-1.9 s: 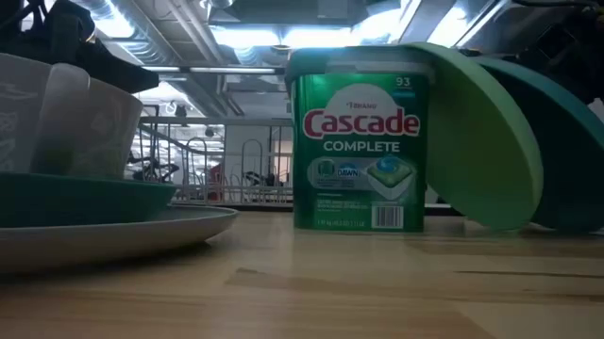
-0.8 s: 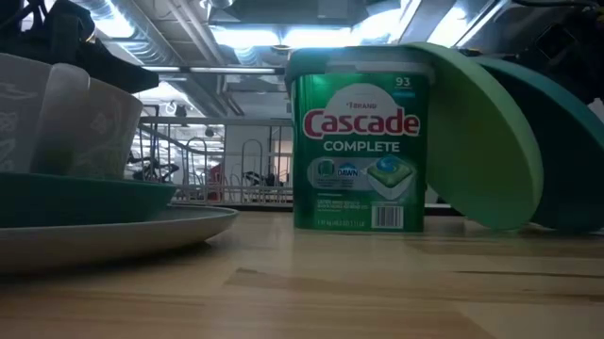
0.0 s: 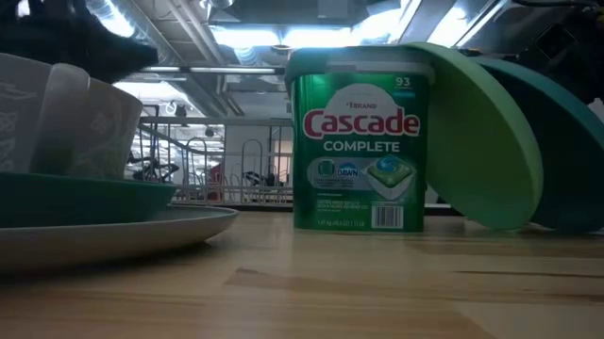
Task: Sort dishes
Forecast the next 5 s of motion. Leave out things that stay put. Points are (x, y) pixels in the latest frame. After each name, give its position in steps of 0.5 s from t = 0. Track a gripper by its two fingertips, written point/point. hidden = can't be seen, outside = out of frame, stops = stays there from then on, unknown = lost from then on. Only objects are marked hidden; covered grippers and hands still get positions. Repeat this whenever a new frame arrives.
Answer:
white patterned mug: (53, 129) (53, 129) (53, 129) (53, 129) (53, 129) (53, 129) (55, 128) (45, 118) (39, 98) (40, 83) (53, 92)
robot's left gripper: (157, 52)/(155, 45) (154, 23)/(146, 15) (142, 98)/(127, 96) (135, 123)/(119, 121) (130, 92)/(115, 86) (104, 95)/(86, 85) (99, 122)/(85, 113) (92, 150)/(83, 143) (92, 140)/(91, 140) (81, 81)/(81, 81) (69, 96)/(69, 96)

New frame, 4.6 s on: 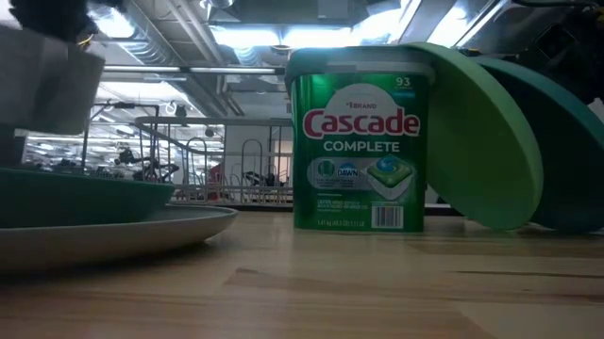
white patterned mug: (41, 81) (56, 94) (71, 107) (87, 121) (118, 134) (126, 163) (126, 178) (124, 181) stops
white wire dish rack: (300, 162) (303, 162) (306, 162) (309, 162) stops
robot's left gripper: (69, 82)/(69, 82) (65, 104)/(65, 104) (71, 108)/(72, 108) (67, 105)/(68, 105) (94, 116)/(95, 116) (107, 155)/(108, 156) (101, 167)/(103, 168) (86, 167)/(98, 172) (83, 159)/(97, 164) (91, 134)/(105, 135) (101, 121)/(113, 116)

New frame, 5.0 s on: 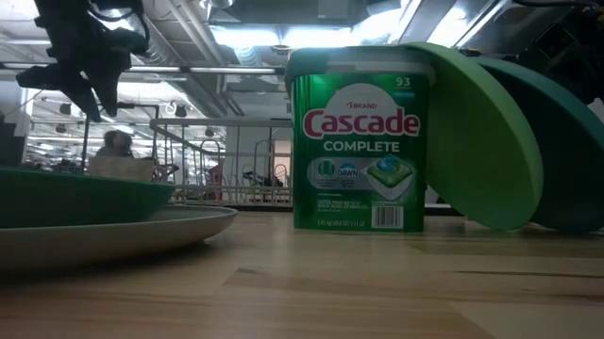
teal plate: (51, 198) (51, 198) (51, 198) (51, 198) (51, 198) (64, 195) (77, 192) (89, 112) (103, 16) (199, 0) hidden
robot's left gripper: (101, 121)/(113, 116) (104, 101)/(112, 91) (44, 147)/(48, 140) (31, 170)/(32, 164) (26, 186)/(26, 184) (38, 203)/(35, 202) (40, 195)/(40, 195) (60, 146)/(60, 146) (141, 52)/(141, 52) outside outside
robot's right gripper: (516, 80)/(502, 91) (516, 80)/(502, 91) (516, 80)/(502, 91) (516, 80)/(502, 91) (516, 80)/(502, 91) (516, 80)/(502, 91) (506, 69)/(494, 80) outside outside outside outside

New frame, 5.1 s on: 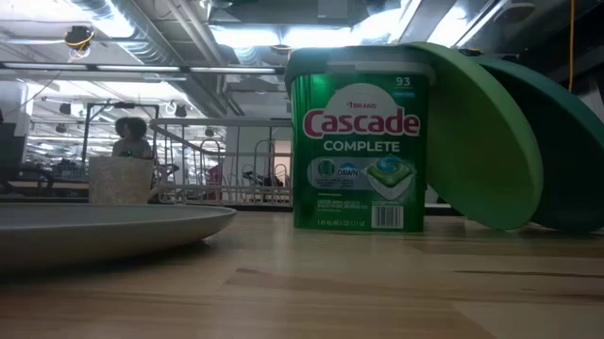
robot's left gripper: outside outside outside outside outside outside outside outside outside outside (217, 12)/(223, 13)

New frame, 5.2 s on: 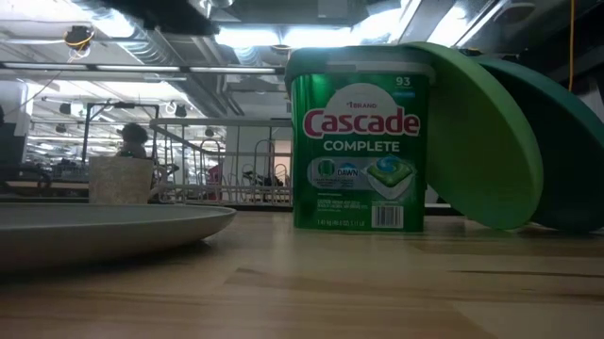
teal plate: hidden (264, 12) (229, 56) (231, 82) (228, 104) (220, 126) (212, 139) (207, 137) (201, 134) stops
robot's left gripper: (213, 34)/(218, 33) (185, 31)/(179, 13) (140, 3)/outside (45, 10)/outside (25, 8)/outside (26, 15)/outside (27, 17)/outside (27, 22)/outside (37, 23)/outside (128, 35)/(114, 19) (185, 32)/(187, 29)
robot's right gripper: outside outside (236, 0)/(237, 4) (244, 23)/(245, 26) (230, 57)/(231, 60) (227, 78)/(228, 81) (217, 72)/(222, 82) (205, 54)/(212, 72) (207, 43)/(213, 61) stops

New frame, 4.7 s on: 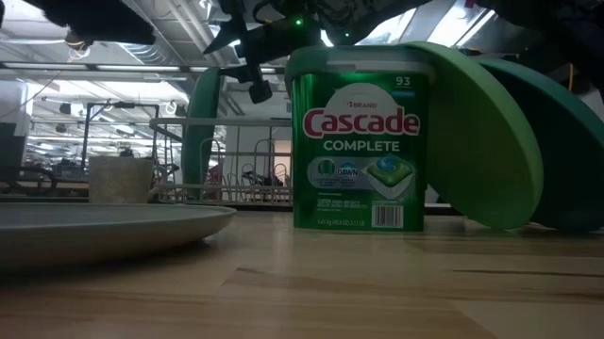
robot's left gripper: (158, 38)/(157, 31) (202, 34)/(203, 32) (202, 73)/(203, 73) (203, 82)/(204, 83) (190, 94)/(191, 95) (180, 105)/(182, 105) (168, 112)/(171, 111) (167, 84)/(169, 83) (87, 35)/(81, 27) outside outside
robot's right gripper: (207, 42)/(213, 61) (206, 42)/(213, 60) (203, 40)/(210, 59) (203, 40)/(210, 59) (204, 40)/(210, 59) (205, 42)/(212, 60) (208, 46)/(215, 64) (204, 41)/(211, 59) outside outside outside

